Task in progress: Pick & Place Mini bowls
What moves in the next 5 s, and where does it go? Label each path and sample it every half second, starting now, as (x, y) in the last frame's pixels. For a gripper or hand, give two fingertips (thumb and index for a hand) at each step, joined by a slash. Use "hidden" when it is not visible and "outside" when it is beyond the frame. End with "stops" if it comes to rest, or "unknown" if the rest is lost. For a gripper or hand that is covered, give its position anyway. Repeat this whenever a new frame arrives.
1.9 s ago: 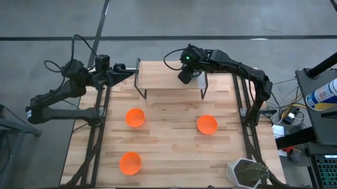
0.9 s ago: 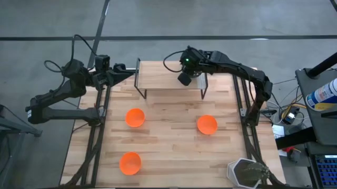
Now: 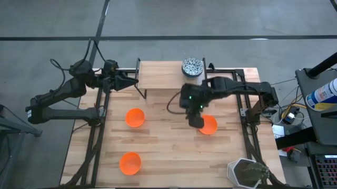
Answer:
orange mini bowl: (207, 124) (207, 124) (207, 124) (207, 124) (199, 132) (189, 124) (178, 116) (167, 108) (166, 109) (164, 111) (161, 113)
robot's left gripper: (136, 80)/(135, 81) (137, 80)/(135, 81) (137, 80)/(135, 81) (138, 80)/(136, 81) (141, 81)/(139, 82) (141, 81)/(139, 82) (141, 92)/(138, 94) (146, 84)/(142, 87) (149, 92)/(143, 94) (153, 95)/(148, 97) (149, 104)/(143, 106)
robot's right gripper: (186, 118)/(186, 114) (198, 138)/(198, 132) (203, 137)/(204, 133) (206, 137)/(207, 133) (199, 139)/(199, 139) (182, 132)/(182, 132) (178, 137)/(178, 137) (182, 113)/(182, 113) (181, 114)/(181, 114) (182, 113)/(182, 113) (175, 115)/(175, 115)

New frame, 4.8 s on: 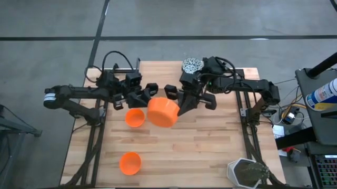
orange mini bowl: (163, 112) (158, 114) (155, 110) (165, 99) (154, 78) (155, 75) (160, 76) (159, 73) stops
robot's left gripper: (150, 101)/(145, 103) (145, 107)/(143, 108) (143, 109)/(143, 109) (160, 100)/(160, 100) (156, 81)/(156, 81) (160, 78)/(160, 78) (161, 79)/(161, 80) (161, 77)/(163, 80) (153, 81)/(155, 84) (140, 104)/(143, 108) (140, 123)/(142, 126)
robot's right gripper: (178, 115)/(178, 115) (173, 114)/(173, 114) (163, 100)/(159, 98) (168, 89)/(160, 83) (172, 89)/(164, 83) (172, 93)/(164, 86) (173, 97)/(164, 90) (173, 98)/(164, 91) (173, 98)/(164, 91) (176, 94)/(167, 87) (177, 93)/(168, 86)

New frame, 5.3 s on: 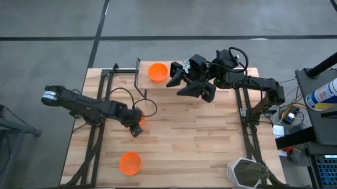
orange mini bowl: (135, 118) (135, 117) (135, 117) (135, 117) (134, 116) (142, 111) (153, 90) (156, 71) stops
robot's left gripper: (137, 125)/(139, 128) (136, 127)/(138, 130) (139, 124)/(141, 127) (137, 122)/(139, 125) (137, 123)/(138, 125) (144, 123)/(144, 123) (155, 97)/(155, 97) (159, 79)/(159, 79) (160, 77)/(160, 77) (160, 77)/(160, 77) (156, 70)/(158, 74)
robot's right gripper: (177, 93)/(168, 86) (176, 91)/(167, 85) (176, 91)/(167, 84) (175, 91)/(166, 84) (175, 91)/(166, 84) (177, 90)/(168, 83) (182, 89)/(172, 81) (197, 91)/(186, 82) (198, 96)/(186, 87) stops

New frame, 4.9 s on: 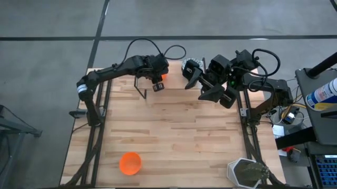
orange mini bowl: (130, 163) (130, 163) (130, 163) (130, 163) (130, 163) (130, 163) (134, 158) (143, 144) (151, 109) (156, 70) (156, 58)
robot's left gripper: (159, 73)/(160, 77) (154, 77)/(156, 80) (144, 109)/(145, 113) (131, 144)/(131, 148) (129, 152)/(130, 155) (129, 151)/(130, 155) (134, 151)/(134, 151) (138, 144)/(138, 144) (149, 105)/(149, 105) (147, 71)/(147, 71) (147, 61)/(147, 61)
robot's right gripper: (198, 98)/(186, 89) (199, 99)/(187, 90) (199, 98)/(187, 89) (196, 99)/(185, 91) (195, 100)/(184, 91) (195, 100)/(184, 91) (195, 99)/(183, 90) (195, 98)/(183, 90) (195, 99)/(184, 91) (190, 102)/(180, 94) (187, 102)/(178, 95)

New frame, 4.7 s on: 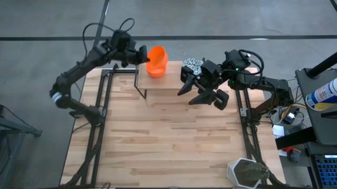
orange mini bowl: (157, 57) (155, 58) (155, 62) (155, 66) stops
robot's left gripper: (149, 60)/(149, 60) (146, 59)/(146, 59) (146, 62)/(146, 62) (146, 63)/(147, 63) (145, 62)/(147, 62) (152, 67)/(153, 67) (160, 74)/(160, 74) (146, 85)/(146, 85) (145, 104)/(145, 104) (139, 107)/(139, 107) (138, 110)/(138, 110)
robot's right gripper: (189, 103)/(179, 95) (188, 103)/(178, 95) (188, 103)/(178, 95) (187, 104)/(178, 96) (187, 103)/(177, 96) (175, 97)/(174, 96) (177, 91)/(177, 91) (179, 95)/(179, 95) (185, 98)/(185, 98) (200, 104)/(200, 104) (203, 109)/(203, 109)

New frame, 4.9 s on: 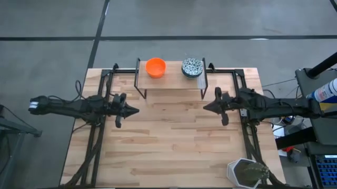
dark gray rolling cart: (318, 124) (318, 124) (318, 124) (318, 124) (318, 124) (318, 124) (318, 124) (319, 125) (324, 126) (327, 127) (322, 122)
white and blue wipes canister: (323, 96) (323, 96) (323, 96) (323, 96) (323, 96) (323, 96) (323, 96) (323, 97) (327, 102) (329, 106) (326, 98)
black backlit keyboard: (326, 172) (326, 172) (326, 172) (326, 172) (326, 172) (326, 172) (326, 172) (328, 171) hidden hidden (332, 166)
human hand: outside outside outside outside outside outside (330, 162)/(310, 161) (330, 157)/(309, 157) (331, 157)/(318, 158) (333, 163)/(325, 162) (322, 154)/(316, 153)
robot's left gripper: (138, 110)/(138, 110) (135, 112)/(135, 112) (130, 110)/(130, 110) (132, 113)/(132, 113) stops
robot's right gripper: (203, 108)/(203, 108) (207, 107)/(207, 107) (211, 106)/(211, 106) stops

